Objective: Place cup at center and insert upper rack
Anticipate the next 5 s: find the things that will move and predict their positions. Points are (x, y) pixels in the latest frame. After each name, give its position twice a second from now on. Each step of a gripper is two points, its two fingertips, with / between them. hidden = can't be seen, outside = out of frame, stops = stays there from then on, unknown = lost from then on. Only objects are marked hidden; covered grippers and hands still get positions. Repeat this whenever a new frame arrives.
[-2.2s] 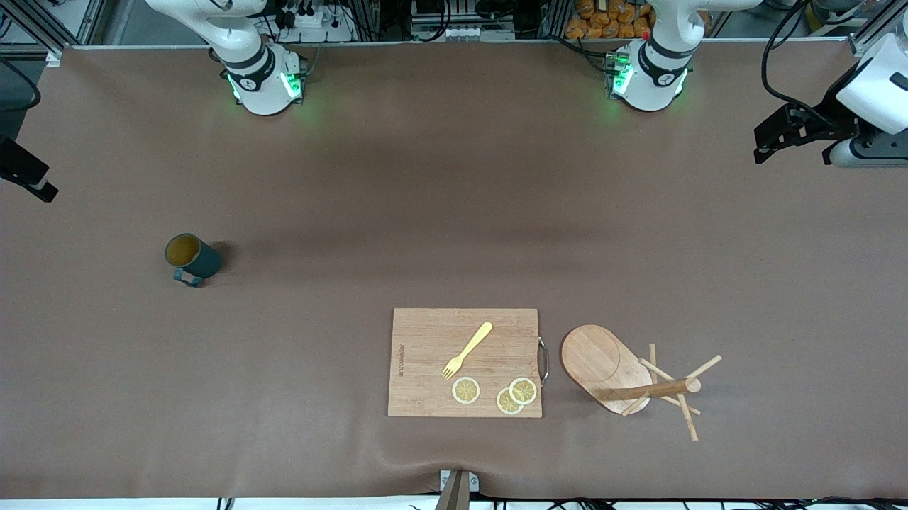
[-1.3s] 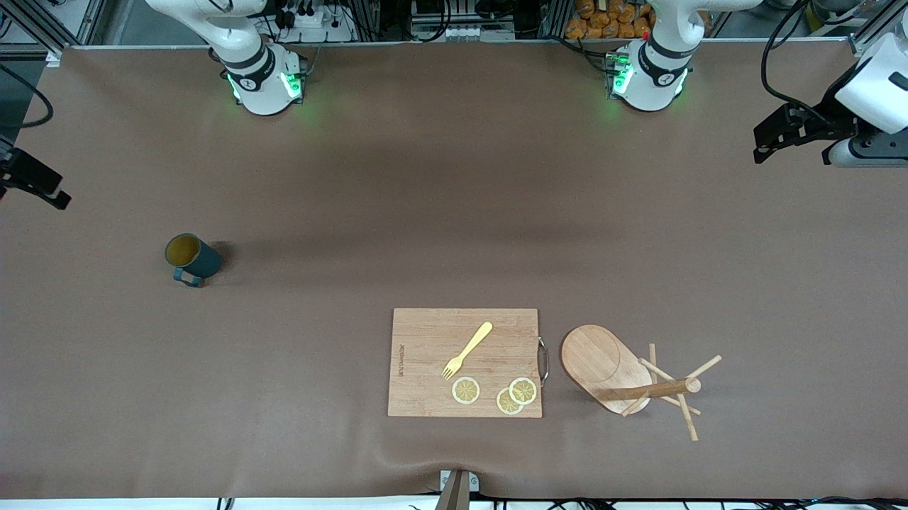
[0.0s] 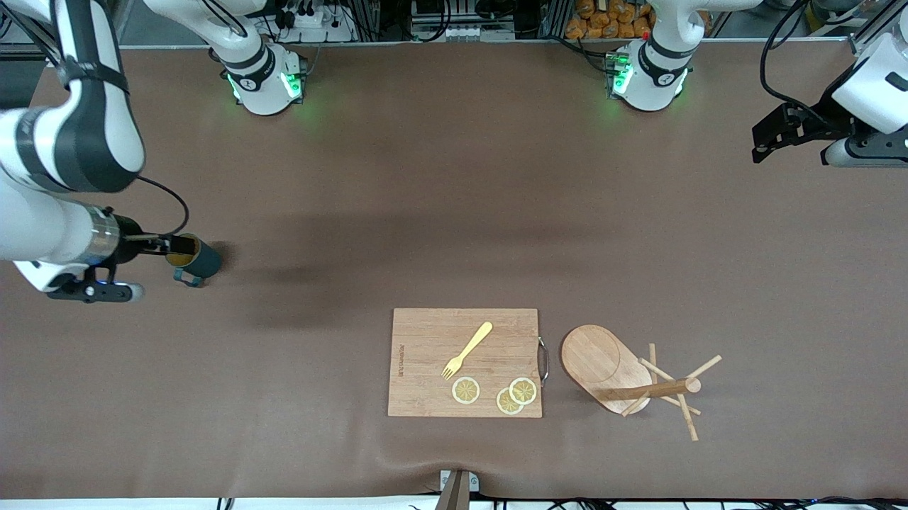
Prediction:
dark teal mug: (193, 259) (193, 259) (193, 259) (193, 259) (193, 259) (194, 258) (195, 257) (224, 246) (258, 234) (315, 219) (390, 200)
robot's right gripper: (143, 247)/(191, 249) (150, 256)/(193, 261) (161, 261)/(199, 267) (177, 259)/(206, 263) (189, 248)/(214, 253) (196, 249)/(208, 252) (202, 250)/(203, 250) (212, 245)/(213, 245) (262, 234)/(263, 235) (323, 223)/(324, 224) (406, 204)/(407, 205)

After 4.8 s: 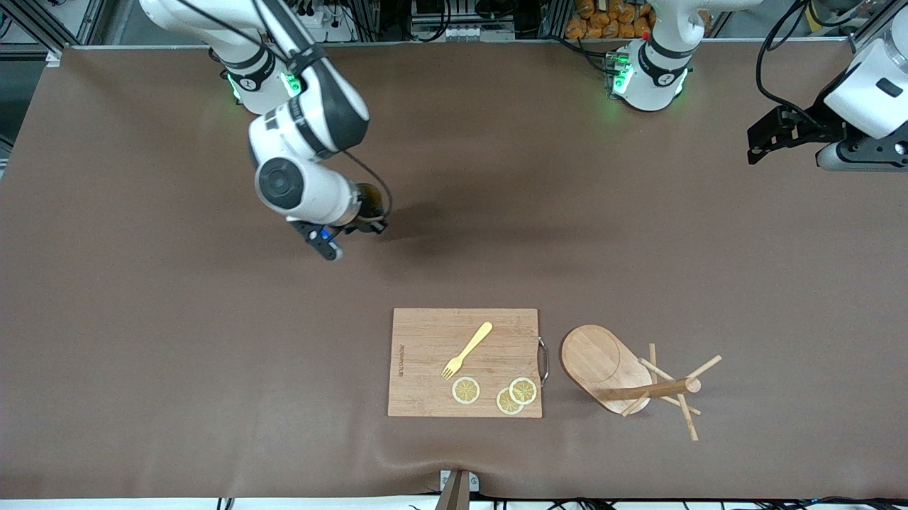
dark teal mug: (367, 207) (432, 188) (466, 191) (481, 193) stops
robot's left gripper: (752, 160)/(814, 161) (752, 160)/(814, 161) (752, 160)/(814, 161) (752, 160)/(814, 161) (751, 160)/(813, 161) (750, 161)/(813, 162) (750, 162)/(812, 163) (748, 164)/(809, 166) (722, 166)/(783, 169) (637, 167)/(694, 166) (541, 167)/(595, 162)
robot's right gripper: (377, 212)/(378, 213) (442, 196)/(443, 198) (474, 200)/(474, 202) (490, 201)/(491, 202) (491, 201)/(491, 203) (489, 196)/(493, 207) (486, 175)/(497, 208) (447, 175)/(461, 214) (357, 183)/(382, 222) (236, 201)/(274, 229) (115, 216)/(162, 224)

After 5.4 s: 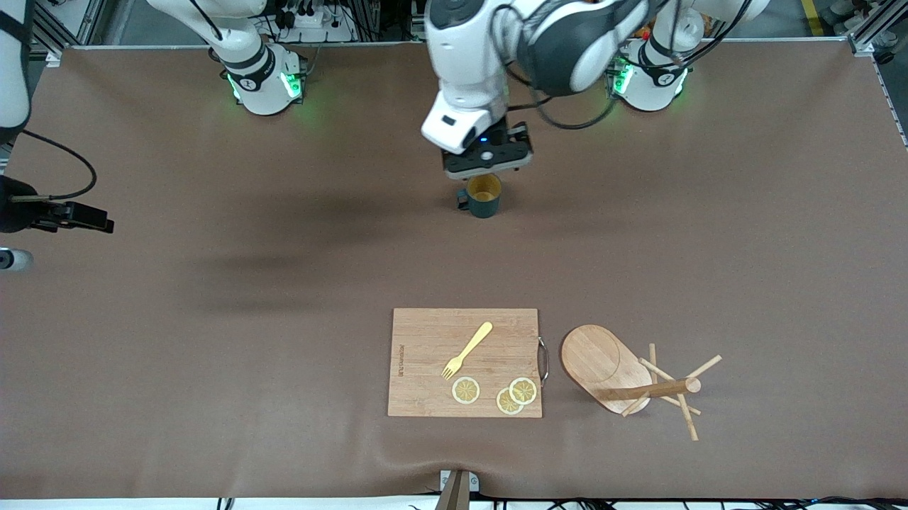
dark teal mug: (482, 194) (482, 194) (482, 194) (482, 194) (482, 194) (482, 194) (482, 194) (482, 194) (482, 199) (468, 206) (463, 211)
robot's left gripper: (467, 176)/(513, 166) (420, 179)/(461, 168) (407, 180)/(442, 166) (414, 176)/(446, 159) (429, 181)/(460, 166) (432, 196)/(464, 183) (431, 203)/(464, 190) (431, 213)/(464, 201) (435, 222)/(463, 212) (446, 221)/(449, 220) (442, 227)/(444, 226)
robot's right gripper: (57, 226)/(109, 226) (65, 211)/(118, 210) (15, 195)/(76, 194) (17, 205)/(79, 203) (12, 207)/(76, 205) stops

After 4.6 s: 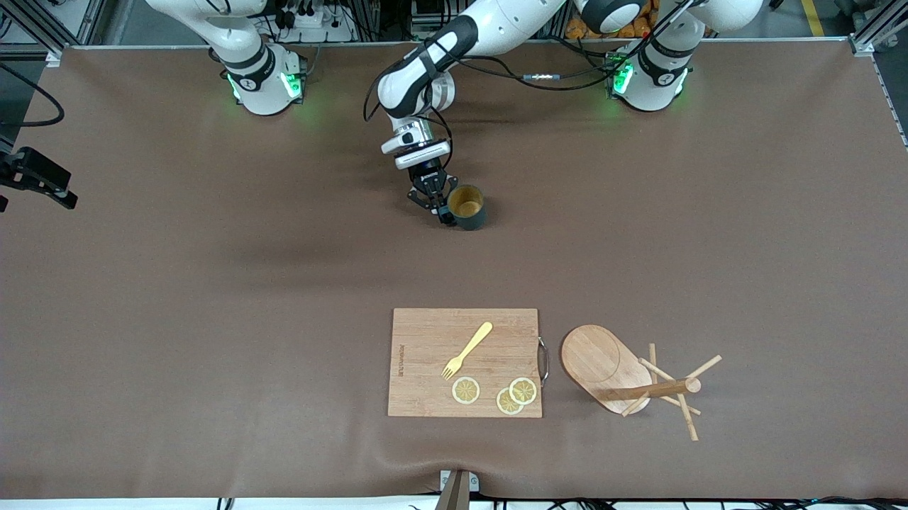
dark teal mug: (465, 207) (463, 213) (469, 237) (484, 276) (533, 334) (557, 352) (589, 335) (603, 335) (612, 340) (622, 345) (631, 351)
robot's left gripper: (444, 222)/(446, 221) (442, 230)/(444, 229) (436, 256)/(438, 254) (451, 300)/(452, 298) (544, 373)/(543, 370) (565, 391)/(564, 388) (579, 369)/(579, 366) (599, 368)/(599, 365) (592, 367)/(592, 365) (620, 378)/(619, 376) (632, 389)/(632, 386)

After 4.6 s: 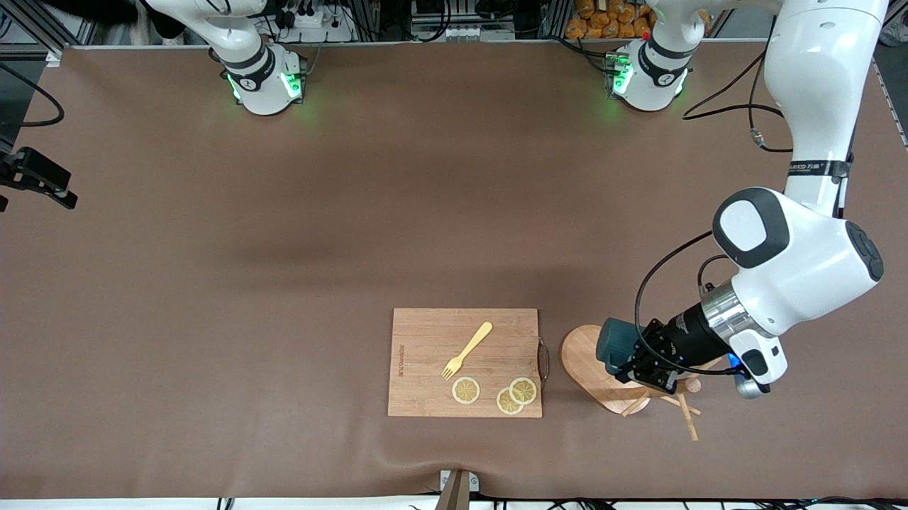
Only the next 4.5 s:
dark teal mug: (624, 346) (633, 352) (641, 359) (643, 362) (644, 365) stops
robot's left gripper: (620, 379)/(620, 377) (633, 390)/(633, 388) (638, 393)/(638, 390) (646, 395)/(645, 393) (653, 410)/(648, 382) (673, 398)/(670, 353) (682, 328)/(704, 289) (702, 267)/(744, 242) (714, 196)/(769, 187) (735, 135)/(798, 139)

